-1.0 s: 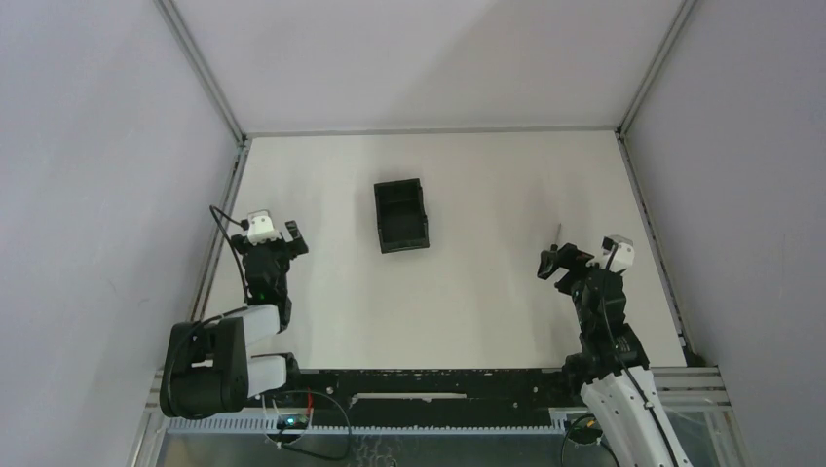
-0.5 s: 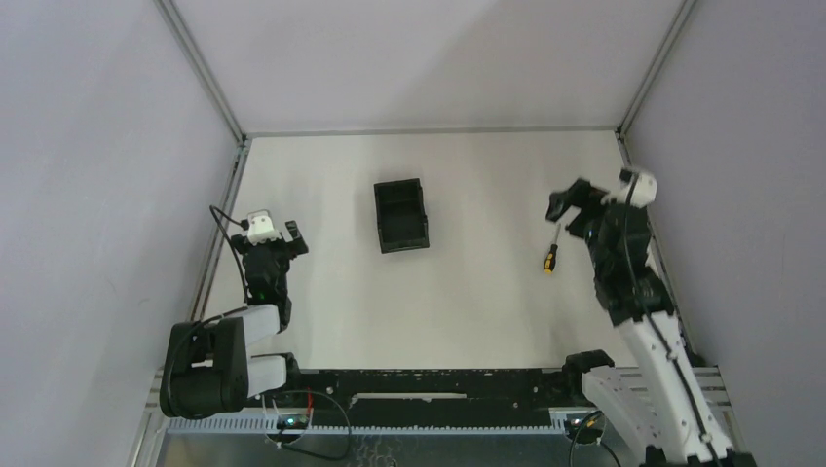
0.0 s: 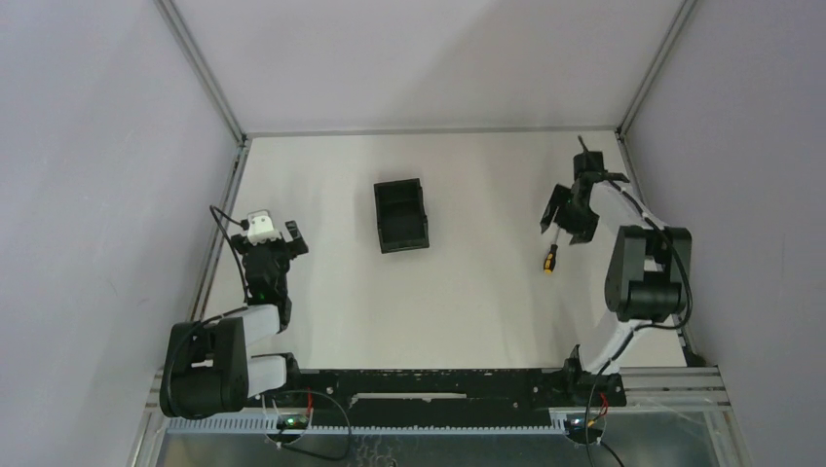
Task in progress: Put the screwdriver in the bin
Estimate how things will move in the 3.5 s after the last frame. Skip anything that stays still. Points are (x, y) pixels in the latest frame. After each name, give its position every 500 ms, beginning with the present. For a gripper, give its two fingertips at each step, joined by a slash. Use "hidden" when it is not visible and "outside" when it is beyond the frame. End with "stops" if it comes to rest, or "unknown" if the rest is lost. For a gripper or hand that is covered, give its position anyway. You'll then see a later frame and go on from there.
yellow and black screwdriver: (552, 250) (554, 236) (555, 216) (480, 190) (396, 208) (403, 219) stops
right gripper: (543, 231)/(572, 243) (545, 234)/(562, 240) (550, 217)/(560, 220) (476, 192)/(484, 192) (394, 208)/(401, 205) (398, 217)/(408, 213) (392, 213)/(415, 207) (428, 223)/(451, 217)

